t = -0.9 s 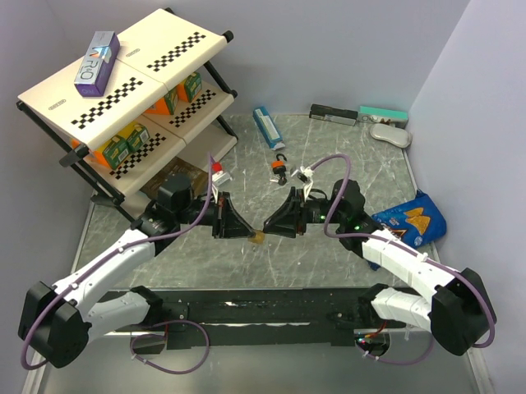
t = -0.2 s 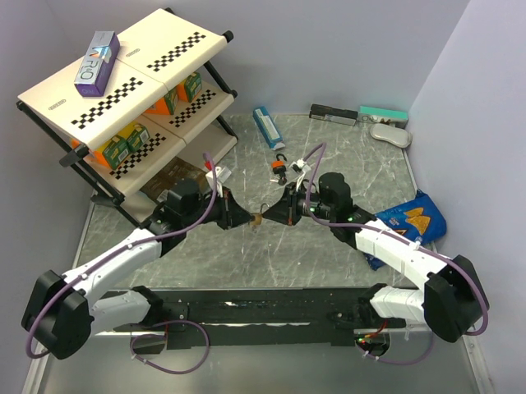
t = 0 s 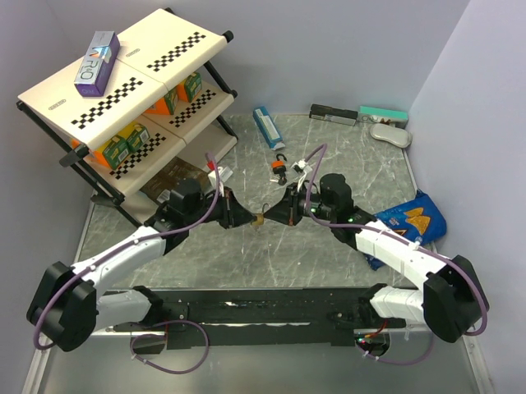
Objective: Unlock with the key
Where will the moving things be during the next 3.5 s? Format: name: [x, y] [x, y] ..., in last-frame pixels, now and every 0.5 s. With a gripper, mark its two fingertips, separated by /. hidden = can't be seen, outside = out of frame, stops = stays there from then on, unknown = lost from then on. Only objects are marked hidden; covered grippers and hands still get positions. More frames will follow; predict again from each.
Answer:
small brass padlock: [259, 218] [262, 219] [263, 201] [261, 185] [257, 174] stops
small silver key: [256, 227] [261, 227] [262, 208] [260, 192] [255, 181] stops
robot's left gripper: [256, 217]/[256, 217] [257, 218]/[258, 219] [262, 201]/[262, 200] [256, 182]/[256, 182] [254, 173]/[256, 172] [247, 168]/[262, 163] [237, 168]/[259, 168] [205, 151]/[230, 154]
robot's right gripper: [265, 214]/[265, 214] [265, 219]/[272, 214] [276, 214]/[292, 207] [285, 217]/[301, 209] [284, 216]/[301, 208] [285, 216]/[302, 208] [292, 213]/[309, 208] [306, 211]/[327, 206]

